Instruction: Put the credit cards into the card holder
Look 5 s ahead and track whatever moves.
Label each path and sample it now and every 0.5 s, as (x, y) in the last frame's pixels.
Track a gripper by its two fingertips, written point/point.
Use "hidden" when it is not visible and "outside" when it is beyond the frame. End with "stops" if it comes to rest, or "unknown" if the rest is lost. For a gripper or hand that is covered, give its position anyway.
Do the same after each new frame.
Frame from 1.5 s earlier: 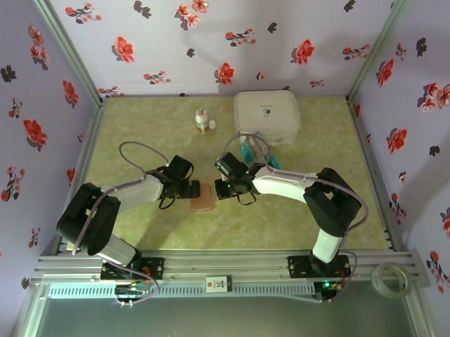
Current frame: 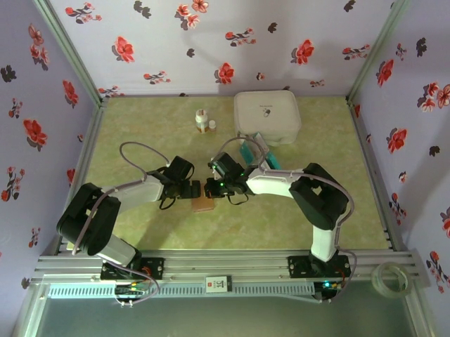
robot's left gripper: (171, 191)/(195, 190) (171, 191)/(195, 190) (167, 192)/(191, 189) (168, 193)/(191, 191) (167, 193)/(191, 191) (167, 193)/(191, 191) (167, 193)/(191, 191) (165, 193)/(189, 190) (170, 181)/(194, 178) (155, 149)/(181, 148) (110, 162)/(137, 156)
robot's right gripper: (207, 192)/(207, 192) (206, 193)/(206, 193) (206, 194)/(206, 194) (205, 194)/(205, 194) (204, 196)/(204, 196) (204, 195)/(204, 195) (204, 195)/(204, 195) (200, 192)/(209, 190) (230, 162)/(253, 161) (305, 150)/(331, 161) (327, 153)/(351, 166)

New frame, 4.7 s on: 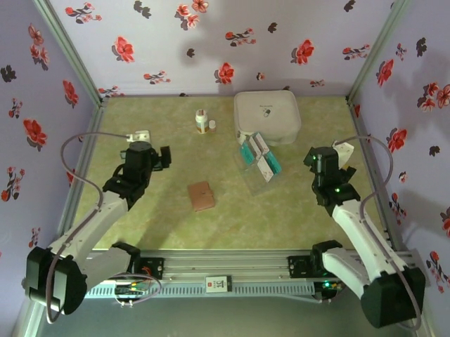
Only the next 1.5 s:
robot's left gripper: (135, 150)/(162, 147) (110, 164)/(136, 158) (124, 161)/(148, 159) (123, 158)/(148, 156)
robot's right gripper: (319, 152)/(344, 165) (326, 158)/(350, 169) (309, 158)/(333, 165) (307, 153)/(330, 160)

